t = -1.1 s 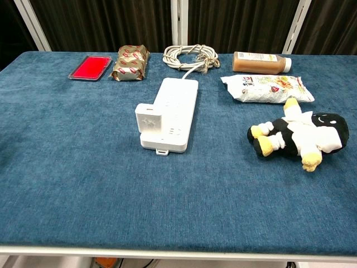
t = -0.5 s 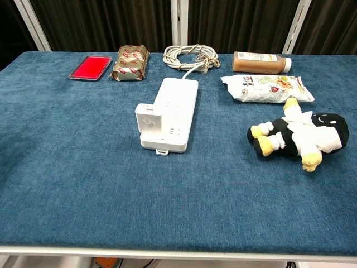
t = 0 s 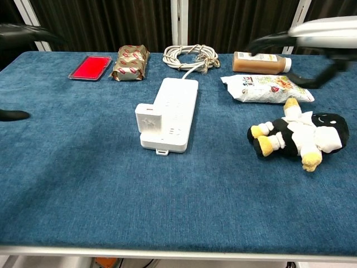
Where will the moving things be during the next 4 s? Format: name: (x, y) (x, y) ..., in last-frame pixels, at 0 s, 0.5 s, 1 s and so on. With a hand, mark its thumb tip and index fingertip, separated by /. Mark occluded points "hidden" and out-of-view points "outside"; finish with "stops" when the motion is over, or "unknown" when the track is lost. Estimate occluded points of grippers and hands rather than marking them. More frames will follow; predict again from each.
white plug-in charger: (149, 118) (149, 118) (149, 118) (150, 118) (151, 118) (153, 115) (152, 112) (140, 93) (103, 99)
left robot hand: (29, 115)/(62, 41) (118, 121)/(150, 75) (146, 132)/(170, 102) (149, 132)/(167, 111) (151, 131)/(166, 110) (154, 128)/(167, 105) (153, 123)/(164, 99) (141, 104)/(149, 79) (105, 111)/(119, 77)
right robot hand: (287, 75)/(248, 51) (209, 89)/(176, 74) (201, 101)/(175, 91) (199, 102)/(175, 94) (200, 103)/(175, 95) (200, 103)/(175, 95) (199, 104)/(174, 95) (199, 102)/(173, 94) (228, 73)/(200, 56)

